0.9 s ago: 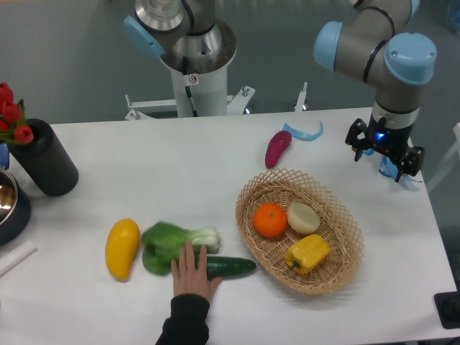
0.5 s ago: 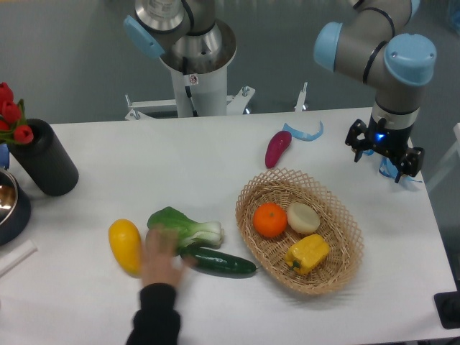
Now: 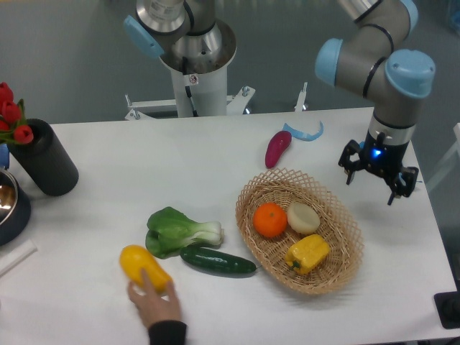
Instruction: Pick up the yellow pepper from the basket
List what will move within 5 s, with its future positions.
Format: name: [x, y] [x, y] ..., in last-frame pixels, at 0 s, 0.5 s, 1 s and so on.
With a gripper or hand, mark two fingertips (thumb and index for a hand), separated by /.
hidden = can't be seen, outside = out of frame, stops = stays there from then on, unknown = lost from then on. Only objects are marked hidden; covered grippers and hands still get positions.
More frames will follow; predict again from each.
yellow bell pepper: [308, 254] [308, 254] [308, 254] [308, 254] [308, 254] [307, 254] [306, 255] [315, 249] [340, 230] [366, 211] [388, 195]
human hand: [170, 282]/[144, 270] outside outside outside outside outside outside outside outside outside [214, 298]/[207, 285]
gripper: [385, 201]/[347, 183] [388, 252]/[348, 231] [361, 266]/[320, 247] [329, 261]/[291, 241] [330, 261]/[293, 242] [327, 262]/[291, 243] [323, 264]/[292, 247] [323, 252]/[310, 246] [353, 229]/[338, 223] [387, 205]/[371, 200] [399, 197]/[382, 191]

